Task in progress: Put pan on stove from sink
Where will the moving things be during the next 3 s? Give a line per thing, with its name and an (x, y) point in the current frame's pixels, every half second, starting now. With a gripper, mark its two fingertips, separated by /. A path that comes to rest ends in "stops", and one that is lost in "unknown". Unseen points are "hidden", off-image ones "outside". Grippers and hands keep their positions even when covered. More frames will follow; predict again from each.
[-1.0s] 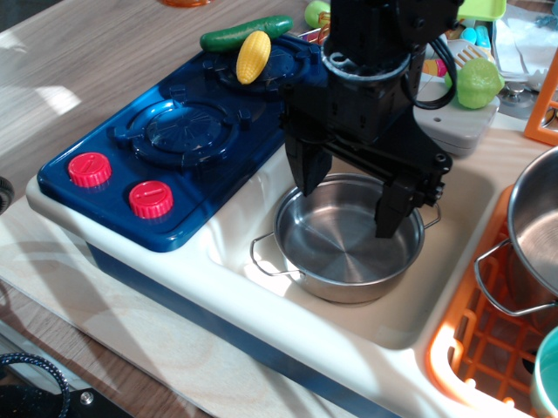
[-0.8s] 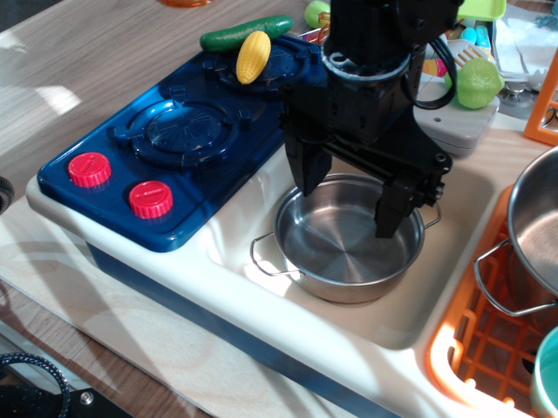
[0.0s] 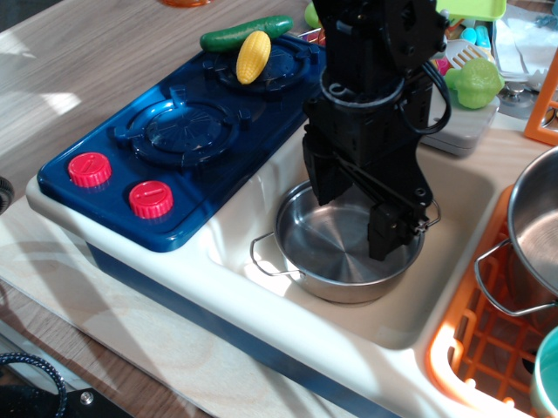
shallow steel pan: (348, 239) (348, 239) (348, 239) (344, 236) (345, 229) (329, 216) (310, 149)
black robot gripper: (322, 205)/(377, 259) (340, 223)/(398, 281) (350, 248)/(407, 307) (368, 263)/(396, 290) (380, 250)/(393, 262) (357, 195)/(367, 207) (333, 110)/(343, 123)

